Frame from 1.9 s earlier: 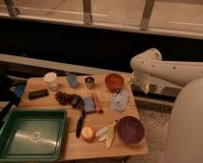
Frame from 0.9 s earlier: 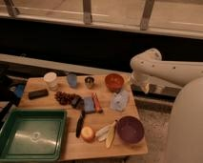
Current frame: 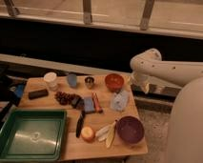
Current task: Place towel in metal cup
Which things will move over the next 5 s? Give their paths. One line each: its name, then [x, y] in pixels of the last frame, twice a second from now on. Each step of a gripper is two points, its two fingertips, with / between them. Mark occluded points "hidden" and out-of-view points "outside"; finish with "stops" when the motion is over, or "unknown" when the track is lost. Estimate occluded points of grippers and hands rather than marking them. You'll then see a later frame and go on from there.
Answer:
light blue towel: [120, 101] [120, 101] [120, 101] [120, 101] [120, 101] [120, 101] [120, 101] [120, 101] [118, 100] [112, 94] [105, 90]
robot's right gripper: [129, 84]/[148, 92] [124, 88]/[143, 94] [119, 94]/[137, 99] [118, 95]/[136, 100] [115, 98]/[133, 102] [112, 100]/[130, 104] [113, 103]/[126, 106] [119, 104]/[122, 104] [119, 102]/[120, 103] [116, 95]/[117, 95] [107, 91]/[108, 91]

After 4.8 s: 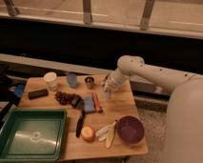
light blue towel: [106, 90] [104, 90] [102, 90] [99, 89] [94, 86] [88, 84] [84, 82] [87, 82] stops
robot's right gripper: [108, 91]/[109, 91] [107, 91]/[108, 91] [103, 90]/[104, 91] [101, 89]/[102, 89] [89, 86]/[90, 86] [82, 81]/[83, 81] [84, 82]/[85, 82] [88, 83]/[89, 83] [89, 80]/[90, 80] [88, 80]/[92, 80] [83, 80]/[95, 81]

